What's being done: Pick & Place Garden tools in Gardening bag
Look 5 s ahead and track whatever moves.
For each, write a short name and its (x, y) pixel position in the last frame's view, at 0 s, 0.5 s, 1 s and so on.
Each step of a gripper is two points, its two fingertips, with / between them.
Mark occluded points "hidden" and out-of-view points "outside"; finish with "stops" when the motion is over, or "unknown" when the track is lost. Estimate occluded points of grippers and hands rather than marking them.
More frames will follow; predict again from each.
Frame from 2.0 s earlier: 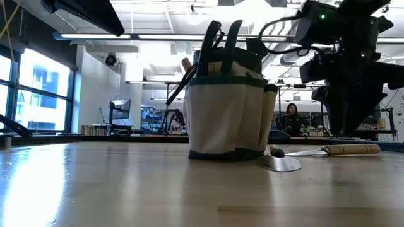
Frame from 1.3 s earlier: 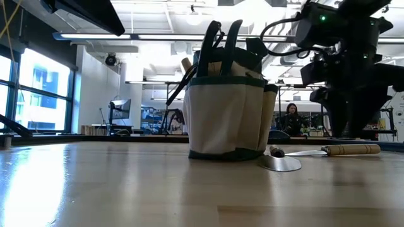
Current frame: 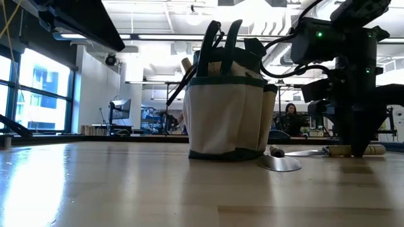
narrow trowel with wooden handle: (336, 151) (328, 118) (321, 74) (300, 24) (290, 8) (274, 28) (261, 49) (258, 55) (258, 54) (257, 56) (255, 57)
robot's left gripper: (127, 36)/(127, 36) (129, 34)/(129, 34) (130, 33)/(130, 33) (134, 29)/(134, 29) (134, 29)/(134, 29) (137, 24)/(137, 24) stops
robot's right gripper: (351, 158)/(347, 157) (343, 124)/(340, 124) (338, 84)/(334, 85) outside/(301, 1) (288, 15)/(285, 18) (277, 36)/(274, 38) (261, 58)/(259, 60) (258, 68)/(257, 70) (256, 65)/(255, 66) (258, 70)/(256, 71) (254, 68)/(252, 70)

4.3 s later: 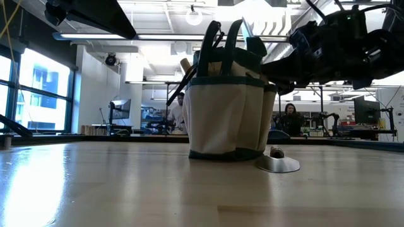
narrow trowel with wooden handle: (258, 57) (257, 55) (252, 62) (252, 63) (253, 73) (253, 74) (254, 76) (254, 74) stops
robot's right gripper: (257, 70)/(255, 72) (256, 70)/(255, 72) (251, 74)/(249, 75) (250, 75)/(249, 76) (253, 86)/(252, 87) (256, 93)/(254, 94) (256, 92)/(254, 93) (256, 92)/(254, 94) (259, 90)/(255, 93) (257, 85)/(253, 88) (256, 78)/(251, 82)

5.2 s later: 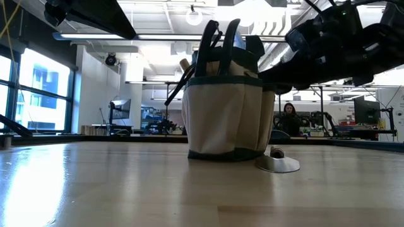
narrow trowel with wooden handle: (252, 70) (252, 65) (250, 68) (257, 64) (264, 59) (270, 48) (277, 45) (281, 50) (282, 57) (276, 60) (271, 66)
canvas gardening bag with green trim: (228, 100) (228, 100) (228, 100) (233, 101) (238, 101) stops
robot's right gripper: (257, 77)/(252, 80) (250, 69)/(245, 72) (247, 76)/(246, 77) (254, 66)/(253, 67) (256, 61)/(255, 62) (261, 54)/(261, 56) (267, 43)/(266, 46) (278, 39)/(276, 42) (272, 49)/(271, 52) (262, 58)/(261, 60) (262, 61)/(262, 63)

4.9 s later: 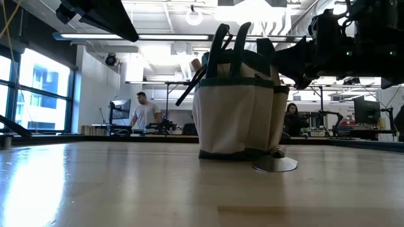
narrow trowel with wooden handle: (271, 62) (270, 74) (271, 76) (272, 71) (274, 66) (276, 71) (282, 75) (285, 76) (284, 75) (285, 76) (285, 80)
robot's right gripper: (261, 60)/(261, 62) (261, 71)/(262, 73) (261, 77)/(262, 82) (261, 69)/(262, 74) (262, 59)/(262, 64) (263, 74)/(263, 77) (269, 88)/(269, 89) (269, 84)/(269, 87) (268, 68)/(268, 72) (270, 83)/(269, 85) (272, 95)/(272, 96)

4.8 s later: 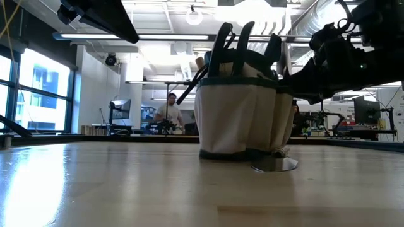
narrow trowel with wooden handle: (285, 79) (285, 80) (284, 80) (284, 81) (286, 82) (288, 83) (288, 84) (288, 87) stops
robot's left gripper: (140, 29)/(140, 29) (143, 27)/(143, 27) (142, 28)/(142, 28) (141, 29)/(141, 29) (145, 26)/(145, 26) (145, 26)/(145, 26) (145, 26)/(145, 26) (145, 26)/(145, 26) (145, 27)/(145, 27) (149, 22)/(149, 22) (149, 22)/(149, 22)
robot's right gripper: (271, 90)/(270, 91) (272, 94)/(272, 97) (271, 85)/(270, 90) (272, 83)/(269, 90) (272, 86)/(274, 88) (278, 82)/(280, 86) (279, 79)/(284, 83) (286, 91)/(290, 94) (298, 86)/(302, 88) (336, 28)/(319, 47) (360, 37)/(323, 68)

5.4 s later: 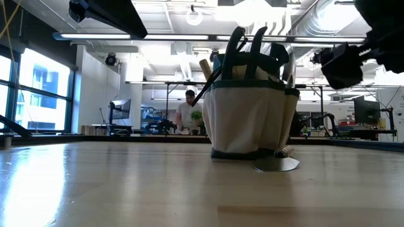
narrow trowel with wooden handle: (288, 88) (288, 88) (288, 88) (288, 88) (288, 88) (285, 89) (279, 91) (277, 92) (277, 93) (275, 94) (279, 96)
canvas gardening bag with green trim: (251, 103) (251, 103) (251, 103) (251, 103) (250, 103) (248, 103) (243, 104) stops
robot's left gripper: (149, 23)/(149, 23) (153, 18)/(153, 18) (164, 4)/(164, 4) (163, 7)/(163, 7) (150, 57)/(150, 57) (157, 108)/(157, 108) (167, 107)/(167, 107) stops
robot's right gripper: (378, 46)/(325, 69) (383, 92)/(327, 102) outside/(337, 103) (361, 136)/(311, 130) (342, 132)/(294, 114) (339, 163)/(291, 140) (306, 157)/(271, 135) (311, 164)/(274, 142) (310, 170)/(276, 152) (307, 183)/(276, 168) (306, 184)/(285, 174)

